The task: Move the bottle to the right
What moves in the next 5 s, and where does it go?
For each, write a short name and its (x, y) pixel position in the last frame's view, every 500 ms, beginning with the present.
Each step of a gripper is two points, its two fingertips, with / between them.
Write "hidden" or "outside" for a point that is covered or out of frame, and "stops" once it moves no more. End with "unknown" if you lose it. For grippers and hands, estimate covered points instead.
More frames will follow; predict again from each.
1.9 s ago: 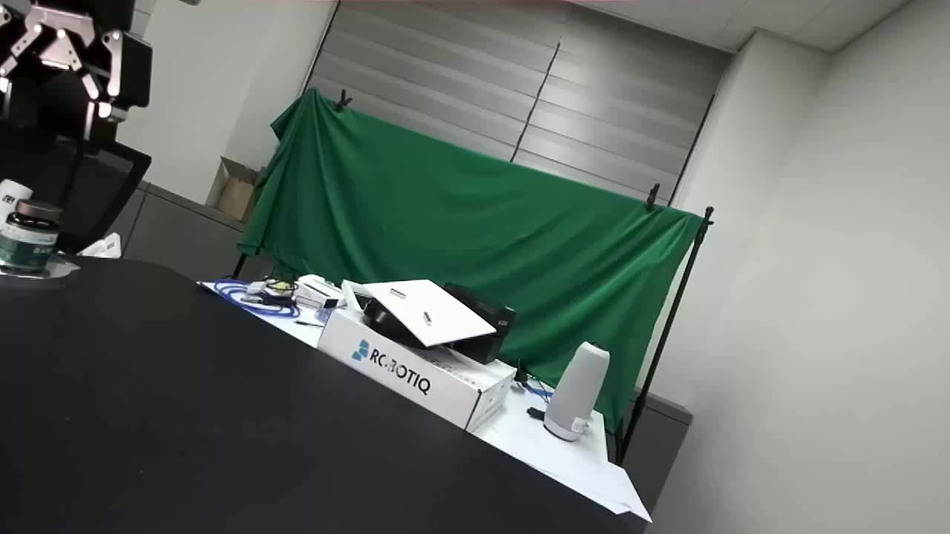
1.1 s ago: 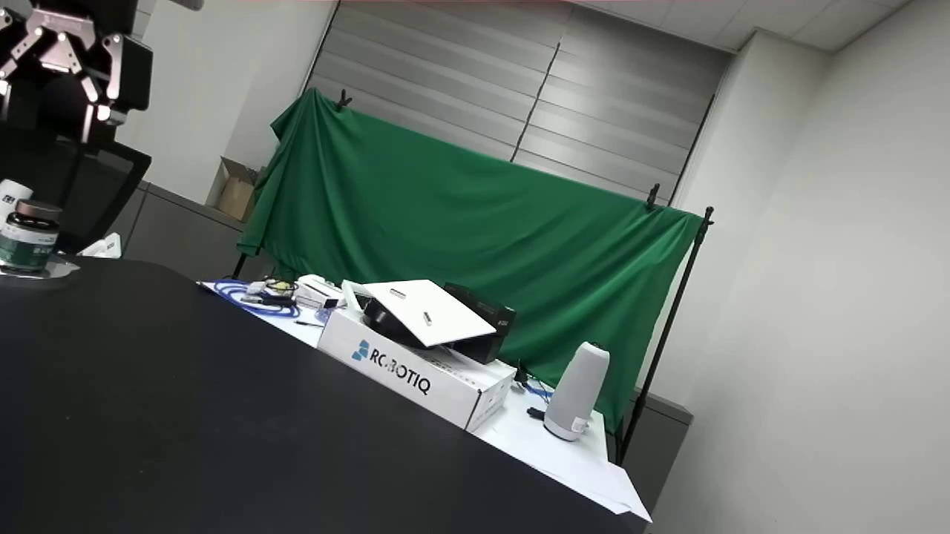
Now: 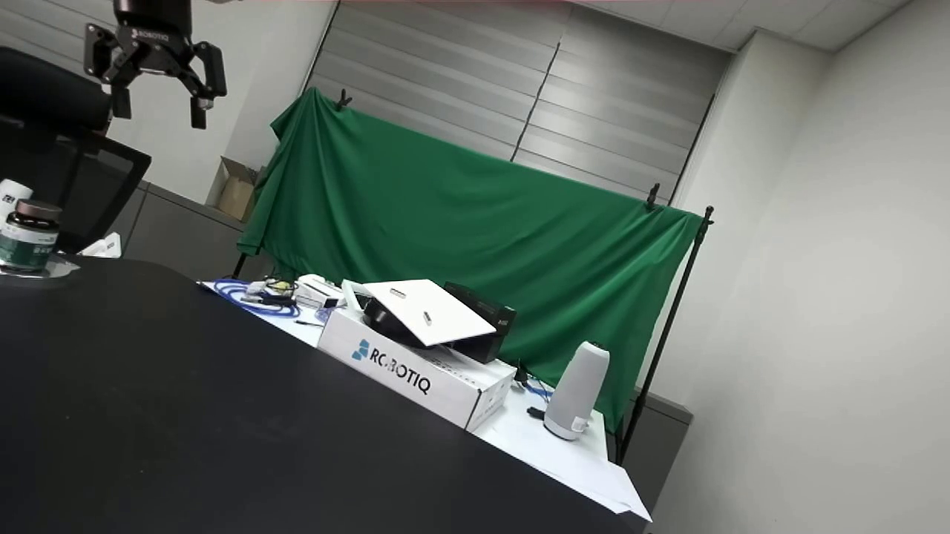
gripper: (195, 128)/(125, 118) (137, 127)/(61, 115) (139, 130)/(64, 117) (174, 146)/(105, 134) (203, 170)/(143, 159) (154, 169)/(90, 156) (124, 175)/(57, 162) (121, 177)/(56, 164) (121, 176)/(56, 162) (106, 182)/(39, 169) (81, 194)/(10, 180)

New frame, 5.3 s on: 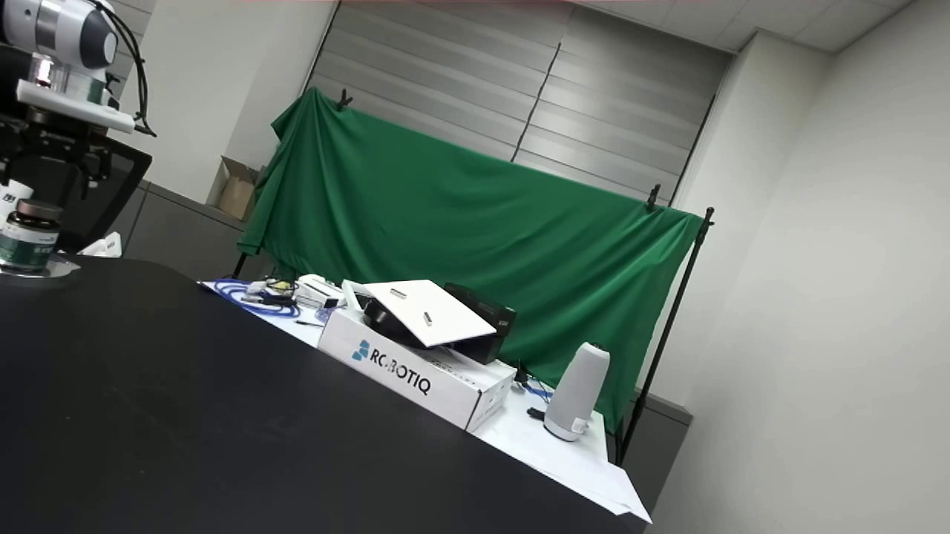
dark bottle with green label: (28, 237) (28, 237) (28, 237) (29, 237) (42, 227) (86, 224) (153, 244) (207, 261) (250, 283) (276, 307) (285, 325)
gripper: (80, 198)/(10, 185) (75, 209)/(4, 194) (75, 215)/(5, 200) (62, 221)/(17, 211) (73, 211)/(30, 202) (114, 209)/(74, 200) (178, 231)/(143, 224) (229, 248)/(198, 242) (273, 268)/(243, 262) (297, 294)/(268, 288) (307, 312)/(279, 306)

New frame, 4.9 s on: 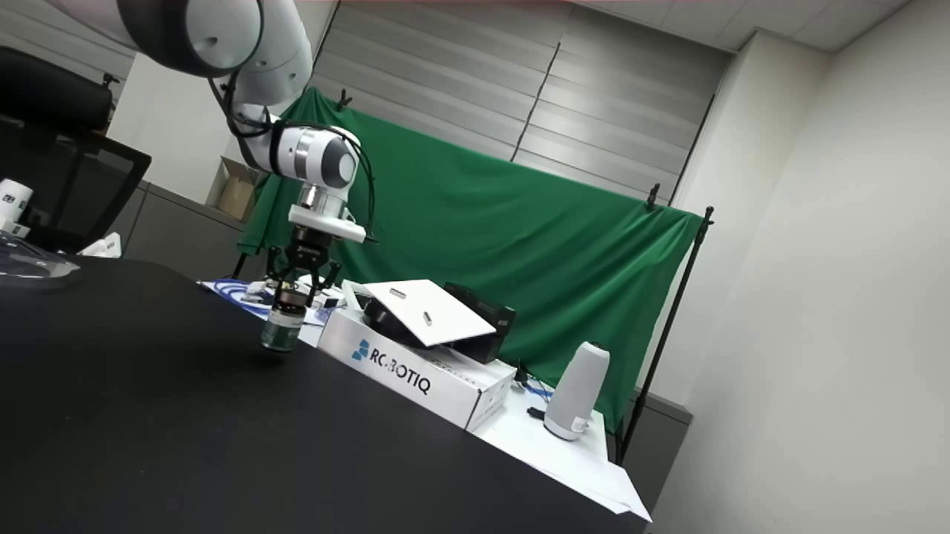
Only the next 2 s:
gripper: (306, 308)/(277, 303) (306, 320)/(277, 315) (307, 318)/(273, 311) (327, 281)/(284, 272) (330, 264)/(288, 254)

